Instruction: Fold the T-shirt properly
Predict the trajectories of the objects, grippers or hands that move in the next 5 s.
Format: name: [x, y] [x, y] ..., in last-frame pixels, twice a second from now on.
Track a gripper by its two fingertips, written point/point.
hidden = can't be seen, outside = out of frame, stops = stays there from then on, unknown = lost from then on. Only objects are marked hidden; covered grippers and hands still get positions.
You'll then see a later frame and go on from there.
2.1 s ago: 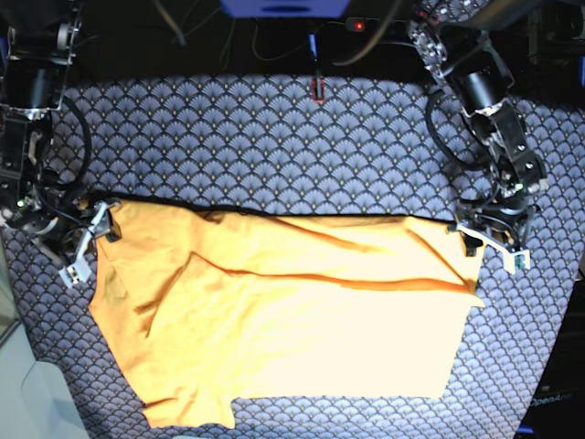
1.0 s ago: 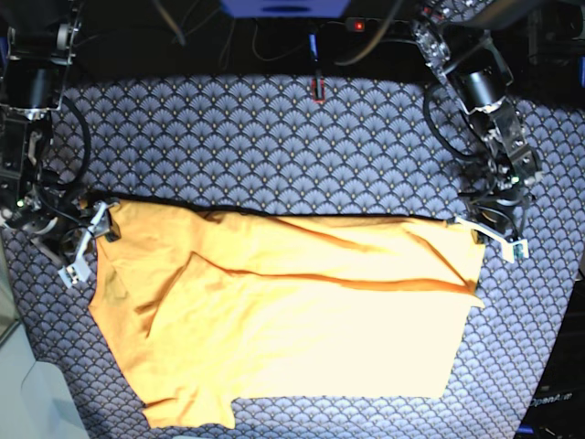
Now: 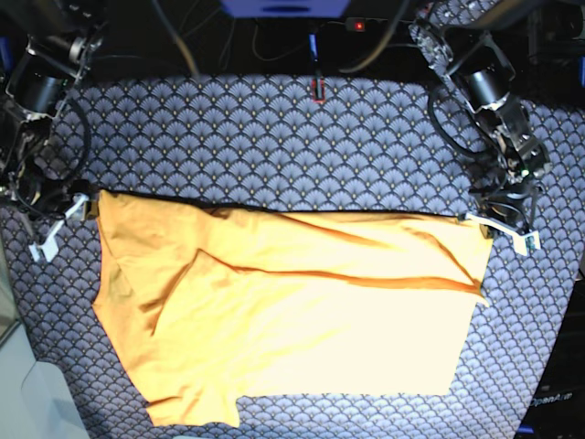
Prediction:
yellow T-shirt: [282, 305] [282, 305] [282, 305] [282, 304] [282, 304] [286, 292] [290, 267] [289, 246] [287, 227] [287, 222] [288, 219]
robot's left gripper: [489, 233]/[487, 234] [488, 233]/[487, 234] [489, 233]/[487, 234] [489, 230]/[488, 231] [490, 230]/[488, 231] [498, 219]/[496, 220] [516, 197]/[514, 198] [510, 170]/[508, 171] [501, 144]/[499, 144] [505, 135]/[503, 135] [509, 130]/[507, 130]
robot's right gripper: [97, 212]/[74, 212] [90, 230]/[66, 232] [113, 214]/[89, 215] [116, 207]/[91, 209] [122, 208]/[103, 208] [105, 198]/[103, 198] [92, 168]/[91, 168] [84, 126]/[82, 126] [85, 113]/[84, 114] [89, 104]/[88, 105] [90, 101]/[89, 101]

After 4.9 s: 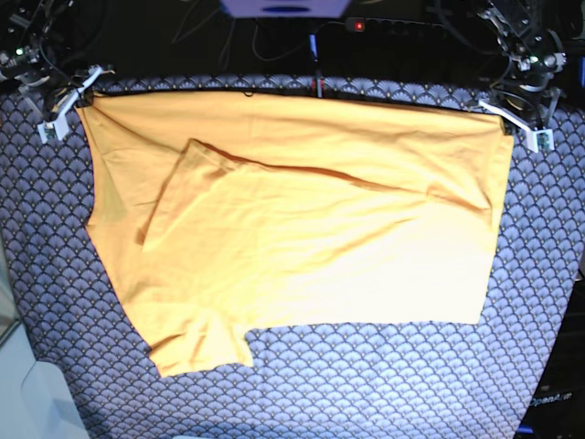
robot's left gripper: [509, 130]/[507, 130] [519, 129]/[502, 132] [521, 129]/[502, 132] [541, 124]/[496, 130] [563, 142]/[536, 149] [574, 185]/[552, 190] [541, 281]/[518, 281] [509, 302]/[487, 301] [504, 306]/[482, 305] [504, 299]/[482, 298] [514, 285]/[492, 286]
robot's right gripper: [90, 101]/[89, 101] [91, 98]/[87, 99] [91, 93]/[65, 96] [62, 108]/[36, 109] [63, 162]/[36, 165] [103, 251]/[78, 257] [136, 291]/[112, 301] [153, 303]/[129, 310] [133, 318]/[110, 321] [143, 300]/[119, 300] [130, 294]/[105, 292]

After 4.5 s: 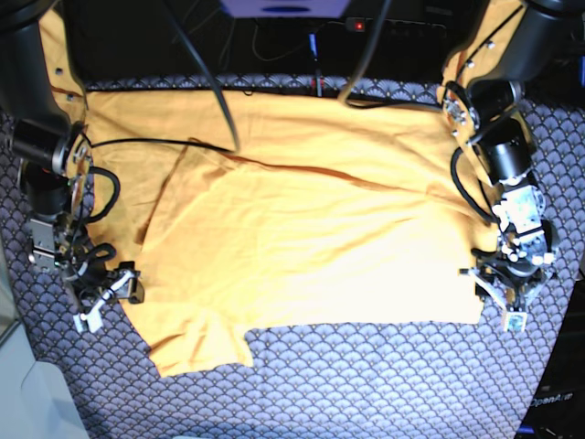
robot's left gripper: [504, 299]/[482, 298] [514, 285]/[492, 286] [514, 279]/[492, 280] [517, 284]/[491, 285] [504, 308]/[470, 313] [500, 304]/[467, 309] [494, 302]/[460, 307] [490, 292]/[468, 297] [479, 295]/[477, 295] [484, 306]/[483, 306] [487, 299]/[485, 299]
robot's right gripper: [143, 300]/[119, 300] [130, 294]/[105, 292] [145, 296]/[129, 295] [138, 295]/[136, 295] [138, 295]/[136, 295] [135, 294]/[133, 293] [135, 293]/[133, 293] [135, 293]/[133, 293] [134, 293]/[132, 293] [130, 300]/[128, 300] [129, 288]/[127, 289]

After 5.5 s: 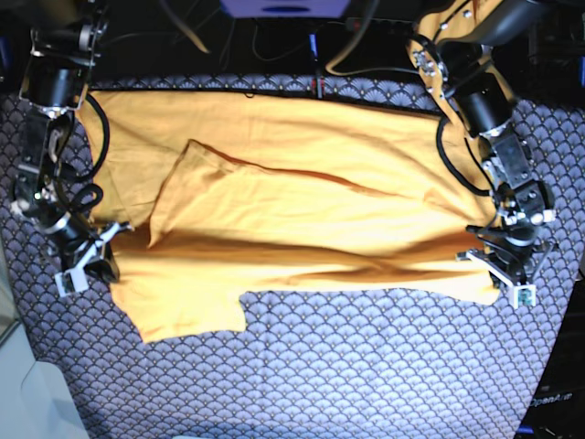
yellow T-shirt: [288, 202] [287, 187] [287, 177] [287, 173] [286, 169] [285, 163] [285, 160] stops
robot's left gripper: [495, 286]/[494, 286] [498, 267]/[497, 268] [499, 249]/[497, 249] [506, 229]/[505, 229] [504, 210]/[503, 210] [503, 201]/[501, 201] [500, 186]/[499, 186] [500, 186]/[497, 186] [509, 179]/[487, 179] [511, 170]/[489, 171] [522, 169]/[489, 170]
robot's right gripper: [119, 280]/[117, 281] [115, 236]/[113, 236] [111, 205]/[109, 206] [118, 197]/[116, 197] [117, 180]/[115, 180] [100, 167]/[98, 167] [105, 162]/[104, 163] [109, 149]/[107, 149] [118, 144]/[98, 145] [100, 142]/[73, 141] [73, 176]/[46, 173]

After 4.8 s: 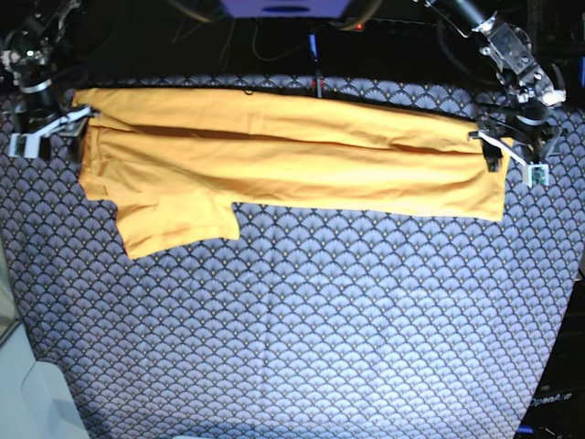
robot's right gripper: [80, 160]/[53, 157] [96, 227]/[68, 229] [102, 242]/[77, 242] [140, 236]/[115, 242] [151, 241]/[125, 246] [152, 246]/[132, 249] [139, 253]/[137, 253] [118, 234]/[116, 234] [125, 199]/[123, 200] [140, 162]/[138, 163] [145, 128]/[143, 129]

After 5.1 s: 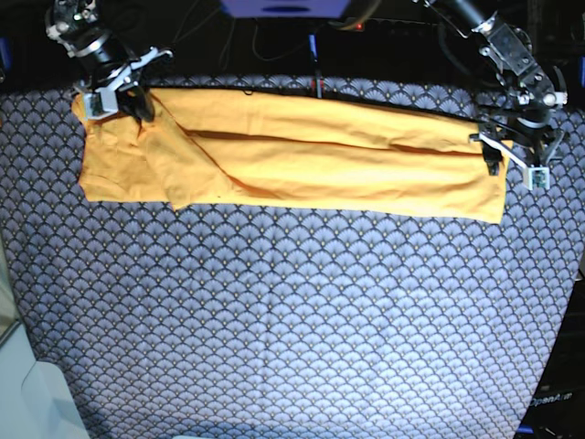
robot's right gripper: [152, 119]/[150, 120] [156, 112]/[152, 114] [118, 125]/[97, 129] [96, 148]/[74, 151] [133, 175]/[110, 181] [164, 192]/[142, 202] [192, 178]/[173, 190] [199, 188]/[180, 202] [206, 188]/[189, 200] [198, 184]/[197, 185] [199, 184]/[198, 185]

